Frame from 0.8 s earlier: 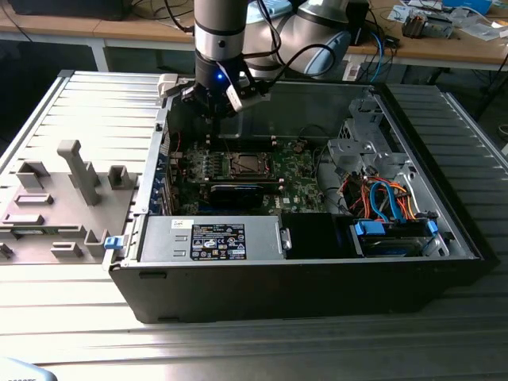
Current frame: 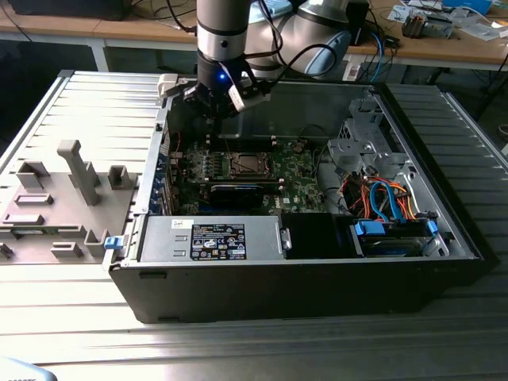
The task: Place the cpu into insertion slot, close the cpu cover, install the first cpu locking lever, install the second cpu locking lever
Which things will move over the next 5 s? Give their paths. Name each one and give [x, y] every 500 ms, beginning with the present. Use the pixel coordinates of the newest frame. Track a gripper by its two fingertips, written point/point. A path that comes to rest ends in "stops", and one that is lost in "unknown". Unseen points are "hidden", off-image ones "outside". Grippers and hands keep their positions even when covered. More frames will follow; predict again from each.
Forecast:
metal cpu locking lever: [227, 144] [228, 144] [228, 144] [229, 144] [229, 144] [234, 144] [238, 144] [242, 144] stops
gripper: [218, 131]/[217, 131] [219, 131]/[218, 131] [220, 131]/[220, 131] [222, 131]/[222, 131] [224, 131]/[223, 131] [225, 131]/[225, 131] [227, 131]/[226, 131] [229, 131]/[228, 131] stops

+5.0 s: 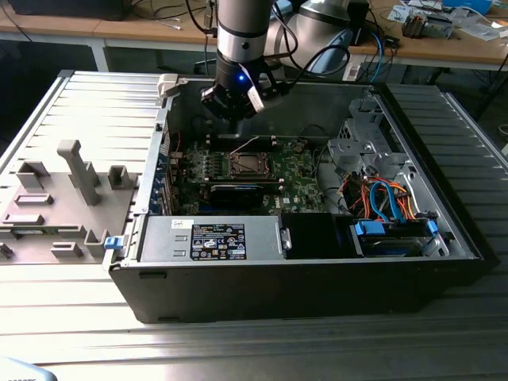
gripper: [232, 132]/[232, 132] [233, 132]/[232, 132] [236, 132]/[236, 132] [237, 136]/[236, 136] [237, 138]/[236, 138] [237, 138]/[236, 138] [237, 138]/[236, 138] [237, 140]/[236, 140] stops

